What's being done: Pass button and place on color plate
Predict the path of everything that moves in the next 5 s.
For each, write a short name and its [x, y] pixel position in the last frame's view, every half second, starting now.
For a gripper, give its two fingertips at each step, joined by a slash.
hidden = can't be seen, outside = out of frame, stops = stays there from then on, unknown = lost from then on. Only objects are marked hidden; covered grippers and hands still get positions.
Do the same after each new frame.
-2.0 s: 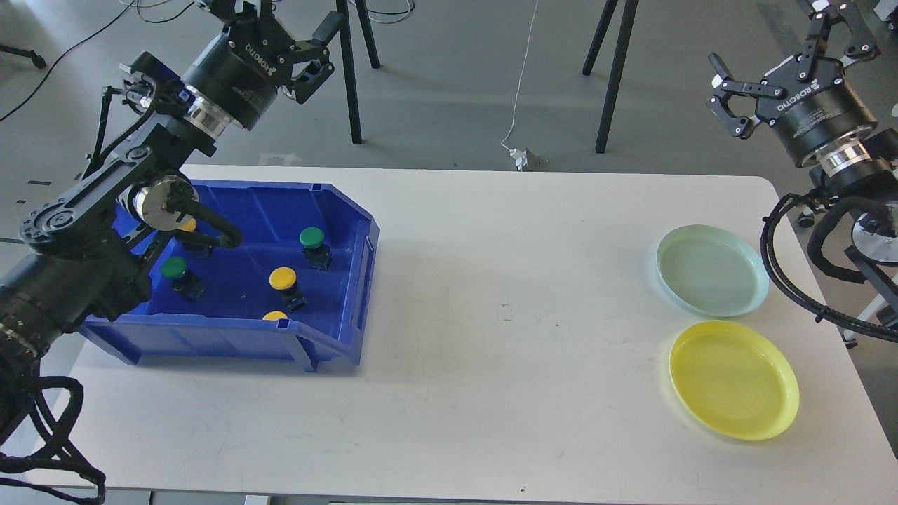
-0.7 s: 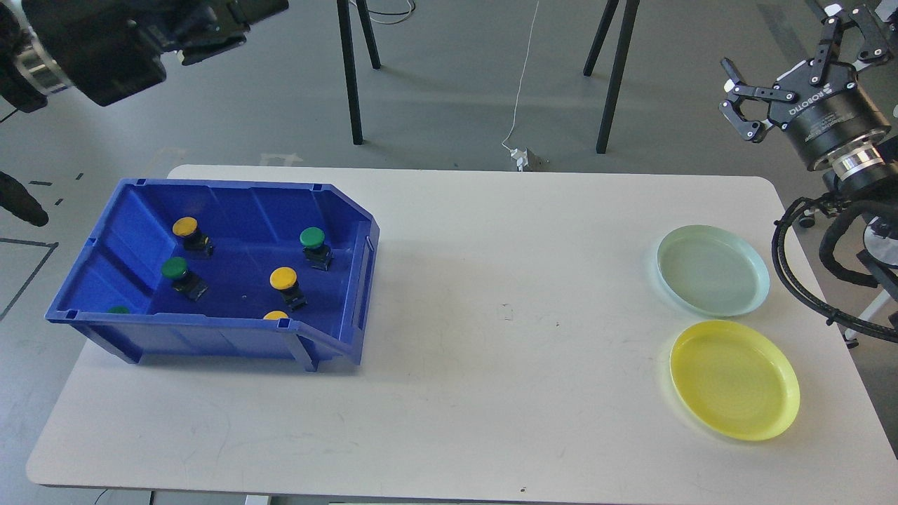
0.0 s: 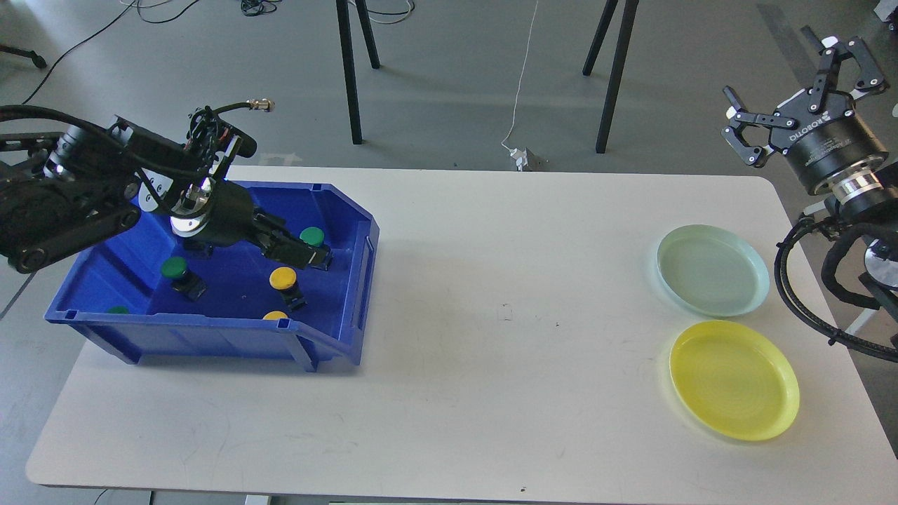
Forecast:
yellow push button: [288, 288] [288, 288] [288, 288] [288, 288] [290, 284] [286, 254] [282, 224] [309, 163] [487, 108] [555, 155] [558, 160]
robot's left gripper: [315, 252]/[277, 224] [308, 273]/[269, 249] [308, 281]/[268, 258] [303, 288]/[264, 267] [300, 289]/[273, 275] [291, 284]/[284, 280] [274, 254]/[271, 253] [288, 146]/[286, 148] [502, 98]/[502, 102] [540, 154]/[538, 158] [544, 159]/[543, 163]
robot's right gripper: [803, 27]/[730, 82] [804, 36]/[732, 90] [806, 46]/[734, 99] [806, 52]/[734, 104] [805, 62]/[734, 113] [805, 65]/[735, 116] [808, 66]/[738, 117] [827, 68]/[753, 118] [756, 110]/[697, 175] [630, 191]/[589, 257] [624, 158]/[582, 228]

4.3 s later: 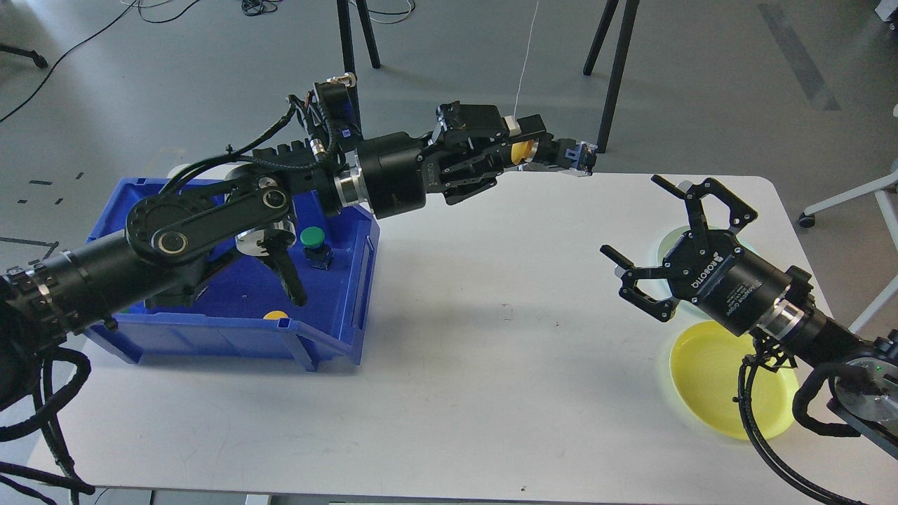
yellow push button: [554, 153] [557, 159] [560, 164] [563, 168] [562, 170] [572, 178] [643, 202] [752, 260] [792, 328] [770, 356] [753, 363]
robot's left gripper: [535, 146]/[534, 149] [544, 159]/[542, 163] [544, 159]/[543, 163] [544, 160]/[542, 164] [544, 160]/[543, 164] [545, 144]/[533, 179] [548, 142]/[535, 179] [548, 141]/[535, 179] [359, 95]/[349, 131] [283, 155]/[258, 170] [259, 196]/[225, 196]
robot's right gripper: [655, 176]/[607, 240] [626, 164]/[583, 233] [596, 132]/[560, 208] [572, 138]/[545, 200] [547, 167]/[547, 167] [545, 169]/[545, 170] [591, 178]/[591, 179] [749, 251]/[748, 251] [812, 324]/[812, 324] [782, 325]/[772, 378] [793, 123]/[740, 185]

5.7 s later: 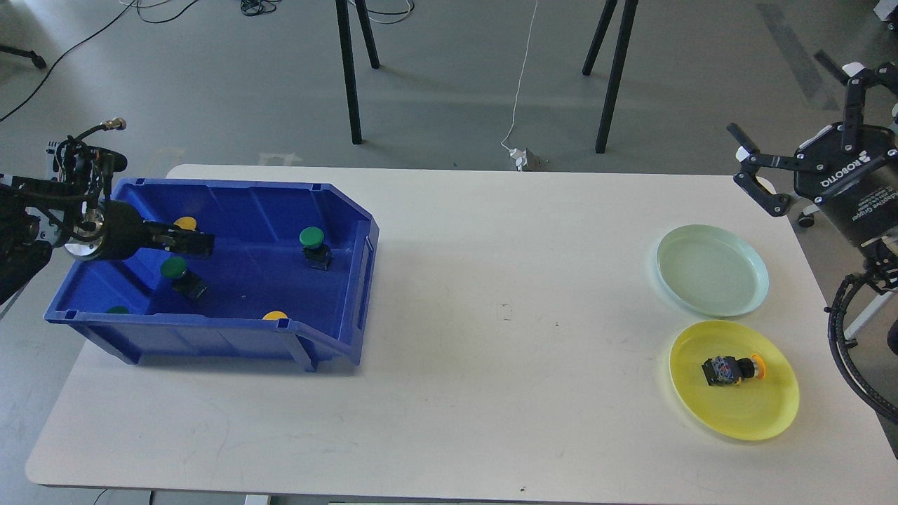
green push button: [182, 278] [182, 278] [182, 278] [187, 278] [187, 278] [220, 236] [306, 128] [433, 88] [478, 116] stops
robot's left gripper: [203, 242]/[161, 234] [195, 263]/[152, 257] [197, 267]/[155, 261] [201, 278]/[164, 271] [186, 273]/[171, 270] [184, 264]/[181, 264] [248, 148]/[245, 148] [451, 103]/[450, 107] [459, 112]/[458, 115] stops
robot's right gripper: [816, 53]/[734, 120] [814, 65]/[734, 130] [812, 75]/[733, 139] [811, 81]/[733, 144] [811, 85]/[734, 148] [811, 88]/[734, 150] [810, 95]/[735, 156] [729, 116]/[680, 181] [562, 109]/[545, 170] [512, 96]/[495, 158] [486, 80]/[473, 128]

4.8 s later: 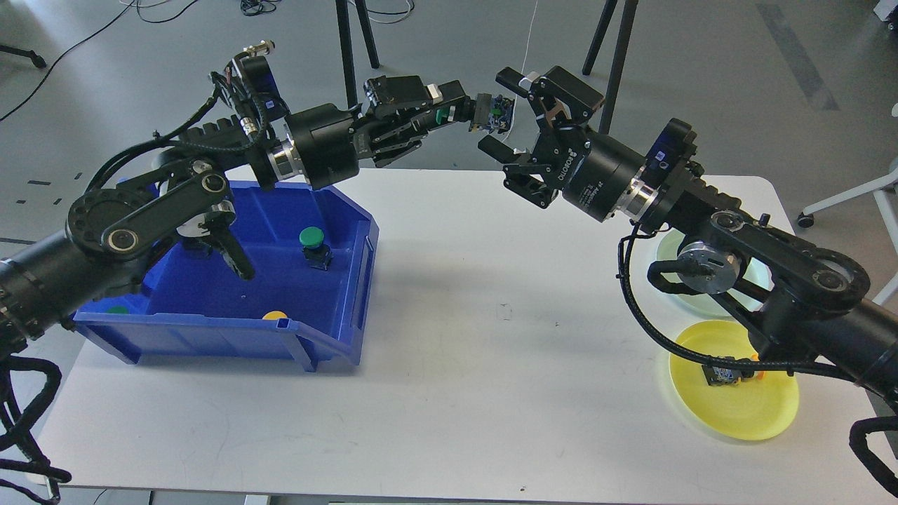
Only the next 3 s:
green push button: [474, 112] [479, 109] [484, 106] [513, 97] [692, 205] [725, 268] [738, 279]
robot's left gripper: [456, 109]/[455, 112] [456, 109]/[455, 113] [451, 93]/[442, 124] [446, 85]/[438, 123] [445, 85]/[437, 123] [442, 80]/[436, 120] [430, 72]/[426, 116]
robot's right gripper: [497, 76]/[480, 138] [478, 93]/[472, 116] [475, 105]/[474, 107] [530, 92]/[530, 92] [705, 209]/[705, 209] [742, 245]/[721, 293] [738, 159]/[705, 212]

